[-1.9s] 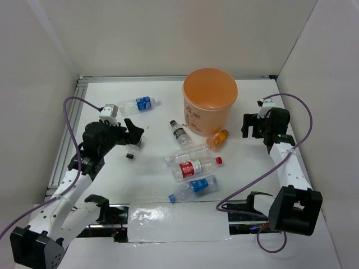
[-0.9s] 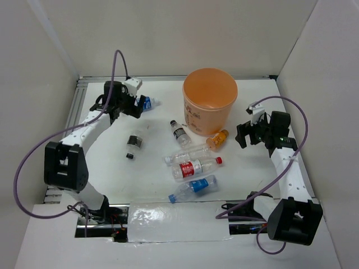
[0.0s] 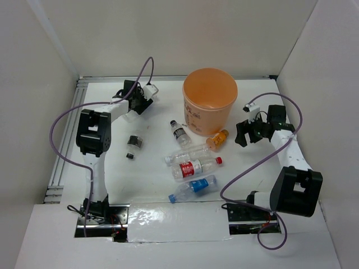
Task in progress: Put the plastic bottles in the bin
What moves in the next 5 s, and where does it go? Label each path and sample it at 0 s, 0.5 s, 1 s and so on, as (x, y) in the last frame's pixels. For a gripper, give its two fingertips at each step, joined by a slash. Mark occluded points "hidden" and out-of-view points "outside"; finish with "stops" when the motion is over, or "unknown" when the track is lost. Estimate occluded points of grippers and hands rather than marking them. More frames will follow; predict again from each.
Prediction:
blue-label bottle with white cap: (140, 108) (144, 74) (194, 62) (213, 83) (208, 101) (207, 106) stops
blue-label bottle with blue cap: (195, 188) (195, 188) (195, 188) (195, 189) (194, 191) (185, 170) (196, 98) (205, 101) (205, 105) stops
small black-label bottle: (135, 144) (135, 144) (135, 144) (135, 144) (135, 144) (135, 144) (135, 144) (134, 143) (169, 118) (212, 89) (216, 106)
robot's left gripper: (138, 102)/(145, 110) (144, 70)/(152, 76) (193, 56)/(199, 63) (215, 74)/(223, 83) (200, 80)/(211, 89) (131, 111)/(148, 116) (127, 130)/(143, 132) (132, 144)/(140, 146) (162, 93)/(170, 97) (215, 77)/(224, 84) (203, 82)/(218, 91)
robot's right gripper: (236, 141)/(248, 134) (229, 157)/(233, 144) (220, 168)/(219, 151) (212, 189)/(204, 171) (203, 193)/(198, 181) (194, 170)/(192, 163) (205, 97)/(208, 90) (210, 97)/(220, 78) (215, 127)/(215, 127) (208, 168)/(207, 148) (207, 178)/(202, 161)

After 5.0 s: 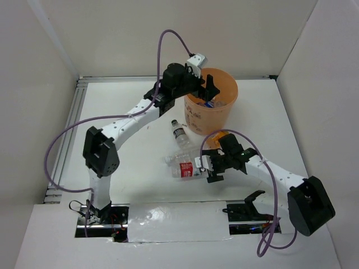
red-label bottle with red cap: (195, 169) (191, 158) (205, 117) (227, 76) (225, 88) (222, 100) stops
robot's left gripper: (206, 82)/(220, 91) (152, 108)/(170, 112) (154, 116)/(169, 113) (171, 132)/(187, 129) (172, 137)/(187, 133) (176, 137)/(183, 135) (175, 98)/(175, 98) (171, 116)/(186, 119) (175, 136)/(190, 137) (172, 146)/(186, 144) (174, 133)/(188, 124)
robot's right gripper: (207, 178)/(202, 160) (206, 176)/(203, 166) (215, 125)/(217, 114) (252, 84)/(256, 70) (242, 89)/(239, 70) (231, 101)/(236, 82) (205, 165)/(204, 148) (204, 160)/(204, 140) (205, 160)/(206, 141) (206, 163)/(207, 143) (207, 165)/(206, 146)

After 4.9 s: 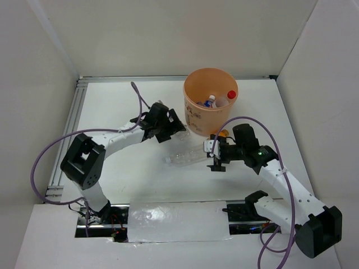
red-label bottle with red cap: (222, 102) (223, 101) (223, 101) (223, 101) (222, 101) (218, 103) stops
small black-label bottle: (178, 129) (176, 128) (168, 123) (174, 88) (201, 87) (199, 95) (196, 97) stops
clear unlabelled bottle: (189, 156) (189, 156) (189, 156) (188, 156) (188, 157) (188, 158) (186, 159) (182, 160) (192, 98) (201, 80) (204, 90)
robot's left gripper: (171, 138)/(185, 129) (173, 132)/(187, 124) (172, 134)/(177, 131) (167, 91)/(178, 90) (200, 81)/(212, 83) (180, 83)/(199, 86) (138, 130)/(156, 133) (134, 136)/(152, 140) (137, 137)/(153, 143) (188, 140)/(202, 153) (211, 138)/(225, 150)
robot's right gripper: (207, 165)/(206, 146) (207, 165)/(207, 145) (207, 165)/(207, 146) (206, 171)/(204, 153) (202, 166)/(200, 148) (198, 162)/(194, 146) (197, 166)/(193, 151) (192, 161)/(191, 156) (191, 95)/(194, 82) (205, 89)/(214, 73) (247, 75)/(262, 64)

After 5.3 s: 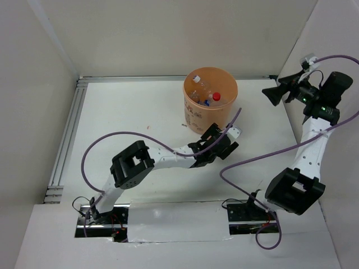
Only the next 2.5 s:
small orange bottle: (217, 140) (217, 138) (216, 132) (216, 95) (209, 91) (217, 100)
robot's left gripper: (212, 134)/(225, 146) (209, 143)/(218, 152) (208, 139)/(219, 149) (203, 97)/(217, 106) (195, 88)/(213, 95) (154, 94)/(173, 101)
robot's right gripper: (263, 89)/(278, 79) (263, 106)/(276, 97) (256, 120)/(268, 109) (252, 126)/(263, 115) (249, 131)/(261, 118) (251, 130)/(265, 122)

